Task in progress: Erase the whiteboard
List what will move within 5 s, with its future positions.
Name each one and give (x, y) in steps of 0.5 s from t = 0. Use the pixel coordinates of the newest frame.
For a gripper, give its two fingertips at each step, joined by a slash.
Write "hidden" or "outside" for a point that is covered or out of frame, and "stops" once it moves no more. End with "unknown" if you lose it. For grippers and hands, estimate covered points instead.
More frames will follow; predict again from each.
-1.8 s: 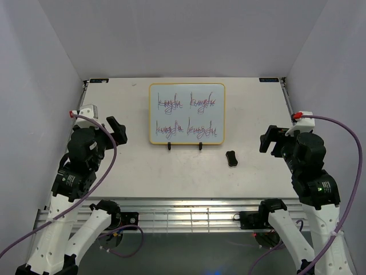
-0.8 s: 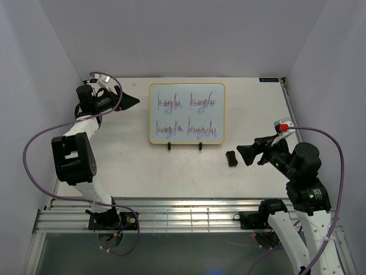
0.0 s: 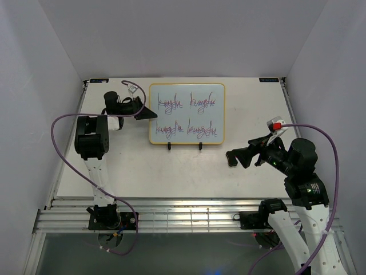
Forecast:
yellow-framed whiteboard: (187, 114) (187, 112) (187, 113) (186, 107) (183, 100) (169, 116) (170, 142) (177, 155) (179, 156) (181, 155) (182, 155)
black eraser: (232, 159) (232, 159) (232, 159) (232, 159) (232, 159) (232, 159) (232, 159) (232, 158) (226, 150) (186, 145) (151, 144)
robot's left gripper: (156, 115)/(157, 115) (158, 117)/(158, 116) (158, 115)/(158, 115) (156, 110)/(156, 110) (153, 102)/(153, 102) (146, 127)/(146, 127) (150, 151)/(150, 151) (152, 159)/(152, 159) (152, 160)/(152, 160) (154, 158)/(155, 158) (156, 158)/(156, 159)
robot's right gripper: (233, 149)/(248, 140) (233, 151)/(249, 142) (235, 151)/(251, 146) (236, 152)/(254, 153) (234, 158)/(248, 160) (227, 157)/(239, 157) (228, 158)/(238, 157) (229, 158)/(237, 157) (228, 151)/(235, 150) (187, 150)/(192, 147) (149, 145)/(155, 141)

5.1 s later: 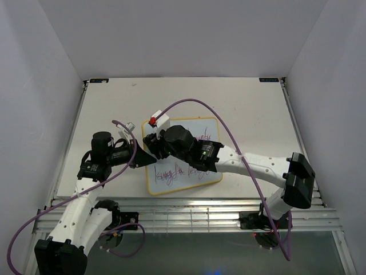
black eraser: (150, 143) (177, 136) (157, 133) (154, 145) (184, 152) (161, 153) (180, 142) (192, 137) (158, 144) (199, 129) (196, 129)
robot's right gripper: (150, 145)/(155, 140) (181, 135)/(187, 132) (159, 135)/(165, 131) (153, 147)/(158, 143) (185, 154)/(191, 151) (159, 155)/(164, 151) (169, 148)/(174, 144) (200, 137)/(205, 135) (154, 147)/(159, 143) (196, 129)/(202, 128) (188, 130)/(193, 128)

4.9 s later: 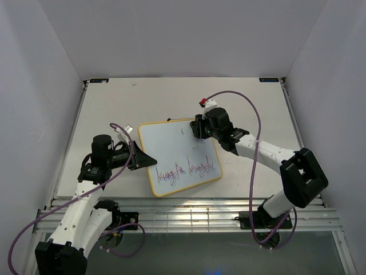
yellow-framed whiteboard: (180, 156) (181, 158) (182, 160) (184, 162) (184, 160) (184, 158) (183, 155) (181, 151) stops
black eraser: (195, 129) (202, 128) (208, 131) (203, 143) (205, 146) (205, 149) (195, 152) (212, 140) (203, 135) (210, 132) (186, 142)
robot's right gripper: (193, 130)/(198, 128) (173, 134)/(178, 131) (207, 131)/(212, 130) (193, 147)/(198, 144) (210, 145)/(215, 144) (200, 150)/(205, 148) (189, 153)/(194, 150) (214, 140)/(219, 139) (198, 137)/(203, 135) (216, 131)/(221, 130) (185, 141)/(190, 138)

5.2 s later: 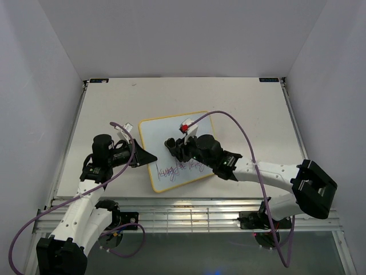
yellow-framed whiteboard: (180, 151) (181, 151) (182, 151) (181, 149) (179, 145) (179, 144) (180, 144) (178, 141) (180, 145) (182, 149) (188, 152)
black eraser: (172, 147) (198, 147) (182, 159) (183, 164) (190, 163) (166, 170) (157, 169) (172, 159) (190, 147) (191, 149) (171, 174)
robot's right gripper: (170, 149)/(175, 145) (198, 147)/(203, 145) (185, 156)/(189, 153) (169, 168)/(173, 164) (198, 163)/(203, 161) (152, 176)/(156, 171) (156, 169)/(161, 165) (177, 156)/(183, 154) (189, 145)/(195, 142) (191, 149)/(196, 146) (168, 175)/(173, 171)

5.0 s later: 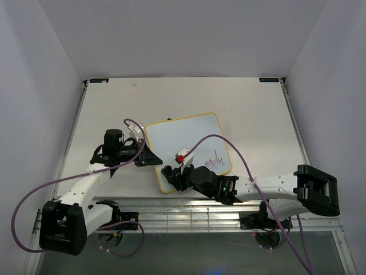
black eraser: (169, 174) (201, 171) (171, 179) (184, 170) (183, 170) (185, 168) (202, 160) (204, 158) (192, 159) (206, 154) (217, 148)
robot's right gripper: (167, 176)/(172, 171) (203, 171)/(209, 168) (168, 179)/(173, 175) (178, 171)/(183, 168) (189, 169)/(195, 167) (167, 178)/(172, 174) (200, 160)/(205, 158) (220, 155)/(225, 155) (188, 161)/(193, 158) (219, 149)/(224, 148) (201, 152)/(206, 150)

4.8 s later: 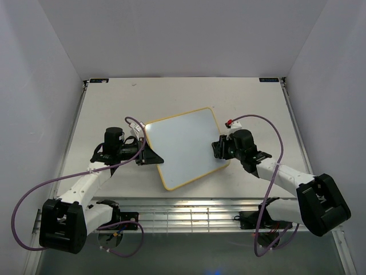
black eraser: (217, 150) (216, 145) (195, 153) (170, 164) (213, 153) (227, 152) (222, 155) (214, 157) (216, 159) (210, 163) (211, 161)
robot's right gripper: (214, 150)/(219, 149) (207, 144)/(212, 143) (210, 149)/(215, 147) (167, 166)/(172, 162) (217, 153)/(222, 153) (224, 151)/(229, 151) (224, 154)/(229, 154) (208, 158)/(212, 157) (217, 159)/(222, 160) (206, 164)/(211, 163) (212, 159)/(217, 159)

